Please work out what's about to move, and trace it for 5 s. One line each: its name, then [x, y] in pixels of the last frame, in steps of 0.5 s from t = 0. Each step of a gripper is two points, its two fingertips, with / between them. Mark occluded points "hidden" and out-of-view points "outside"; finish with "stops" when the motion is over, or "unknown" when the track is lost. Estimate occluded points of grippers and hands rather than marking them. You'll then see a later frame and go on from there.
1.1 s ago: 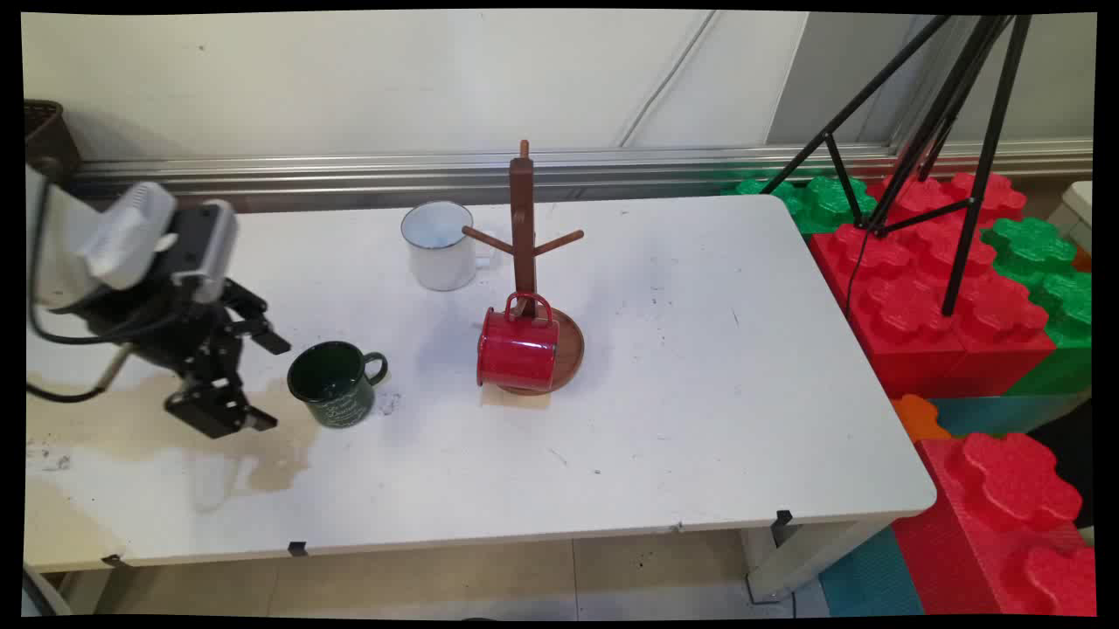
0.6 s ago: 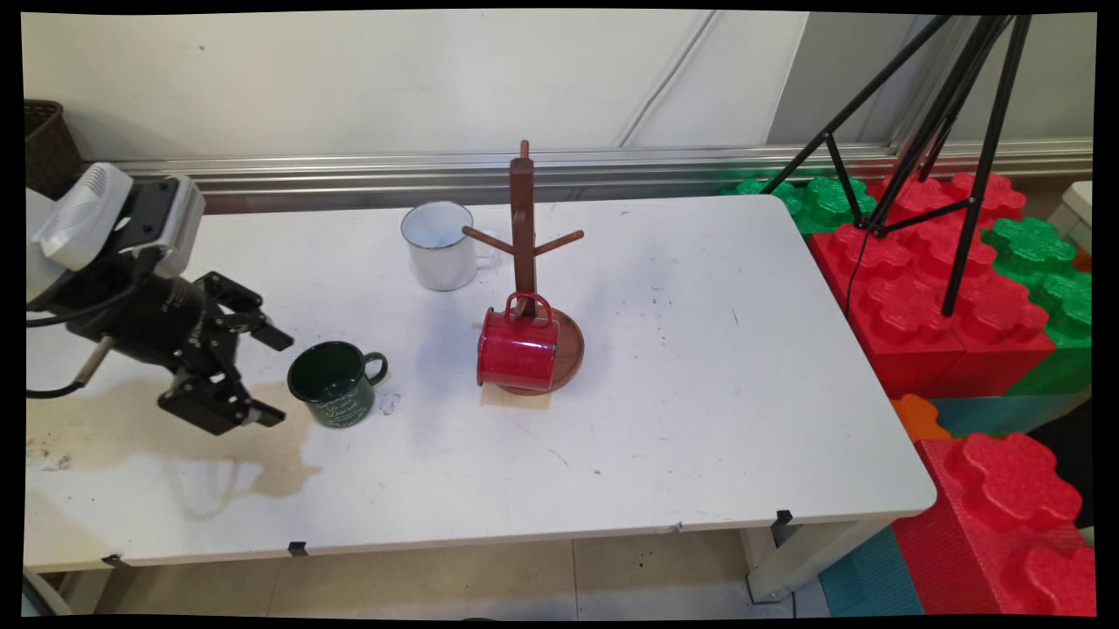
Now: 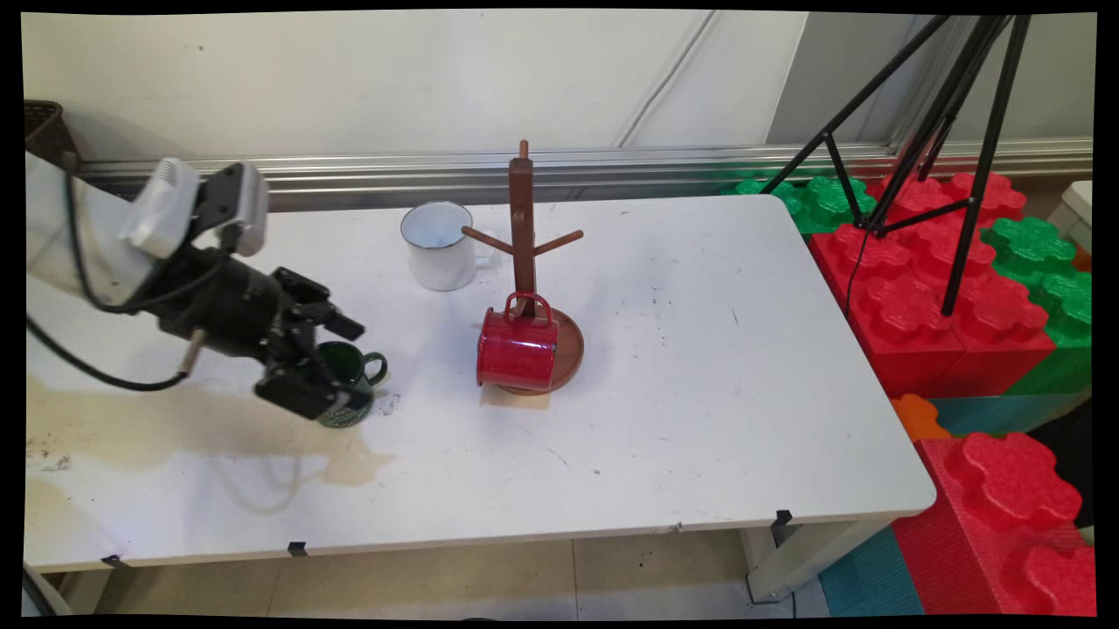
black robot gripper: [367, 402]/[362, 332] [412, 399]/[401, 334] [458, 396]/[441, 336] [489, 396]/[469, 340] [512, 398]/[491, 346] [529, 398]/[506, 348] [524, 383]/[508, 350] [518, 370]/[507, 351] [511, 369]/[501, 349] [510, 365]/[501, 346] [509, 381]/[501, 361]

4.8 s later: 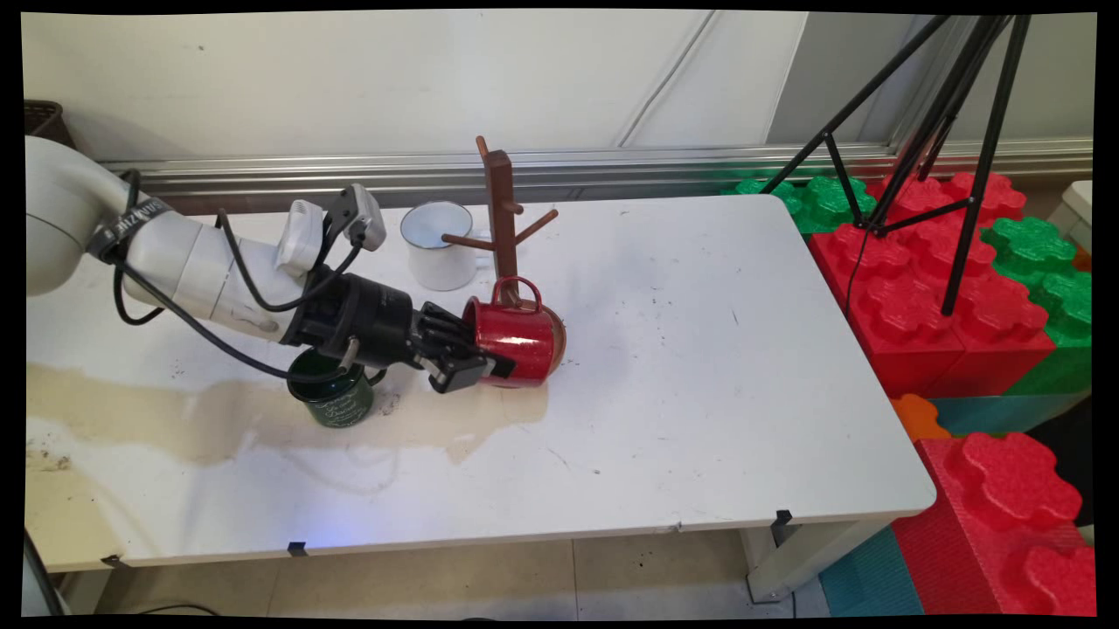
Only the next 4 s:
red mug: [510, 337] [511, 360] [472, 356] [409, 309] [364, 269] [337, 252] [319, 254] [316, 264] [319, 276]
black robot gripper: [512, 369]/[504, 349] [502, 397]/[495, 376] [453, 397]/[453, 374] [389, 347]/[390, 325] [343, 304]/[348, 286] [318, 284]/[323, 268] [300, 284]/[305, 269] [297, 291]/[302, 276] [300, 300]/[305, 285]

